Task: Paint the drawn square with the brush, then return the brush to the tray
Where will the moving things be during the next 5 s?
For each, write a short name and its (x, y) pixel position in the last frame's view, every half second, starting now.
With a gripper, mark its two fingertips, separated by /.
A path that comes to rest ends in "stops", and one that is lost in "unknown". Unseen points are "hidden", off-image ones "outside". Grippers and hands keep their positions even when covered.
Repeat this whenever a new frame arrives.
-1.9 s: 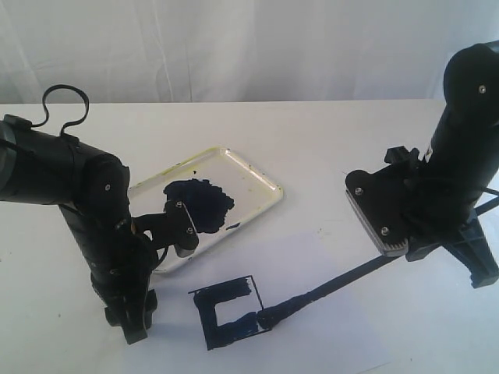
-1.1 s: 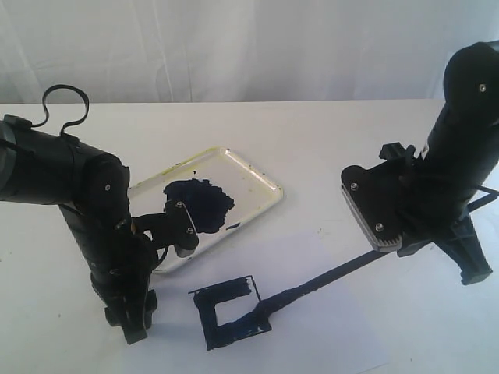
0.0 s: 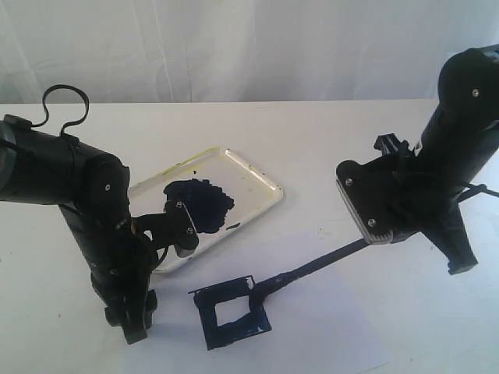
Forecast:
black paintbrush: (366, 242) (362, 235) (362, 231) (366, 242) (372, 251) (371, 249) (358, 243) (343, 253) (331, 262) (334, 262) (334, 264)
robot's right gripper: (418, 220)/(414, 210) (414, 213)/(410, 203) (412, 210)/(408, 200) (415, 223)/(412, 214) (424, 229)/(420, 220) (425, 228)/(421, 218) (408, 223)/(405, 214) (388, 228)/(385, 219) (375, 236)/(372, 227) (387, 249)/(383, 240) (383, 242)/(380, 233)

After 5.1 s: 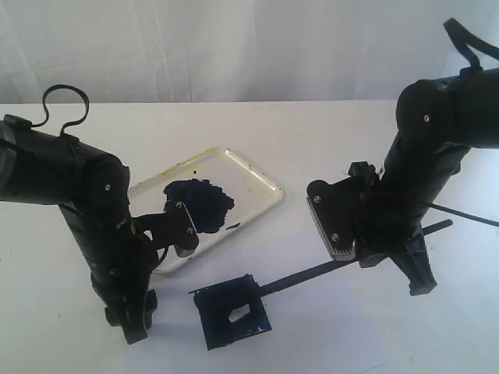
black paintbrush: (334, 265) (350, 269) (345, 259) (354, 265) (358, 265) (357, 248) (356, 224) (355, 200) (339, 179) (306, 183) (298, 195)
robot's right gripper: (385, 242)/(382, 233) (400, 248)/(397, 239) (395, 239)/(393, 229) (413, 252)/(410, 243) (412, 244)/(409, 235) (410, 239)/(408, 229) (419, 241)/(416, 232) (416, 205)/(414, 195) (396, 170)/(397, 162) (355, 170)/(355, 164) (353, 185)/(352, 179)

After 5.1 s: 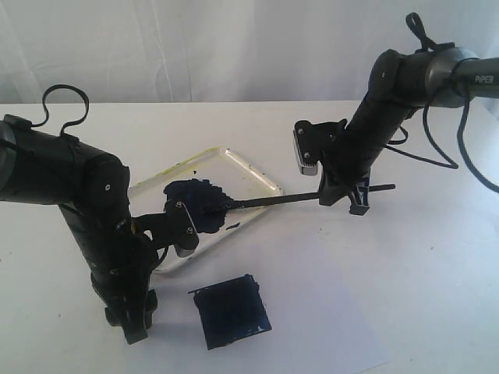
robot's left gripper: (132, 293)/(146, 332) (132, 293)/(146, 332) (132, 293)/(146, 332) (132, 293)/(146, 332) (130, 290)/(143, 328) (115, 271)/(127, 306) (71, 222)/(74, 224) outside outside outside outside
robot's right gripper: (353, 185)/(353, 179) (347, 182)/(347, 176) (347, 189)/(347, 177) (347, 189)/(348, 165) (350, 159)/(356, 137) (351, 166)/(357, 150) (405, 153)/(406, 153) (467, 191)/(467, 191) outside outside outside

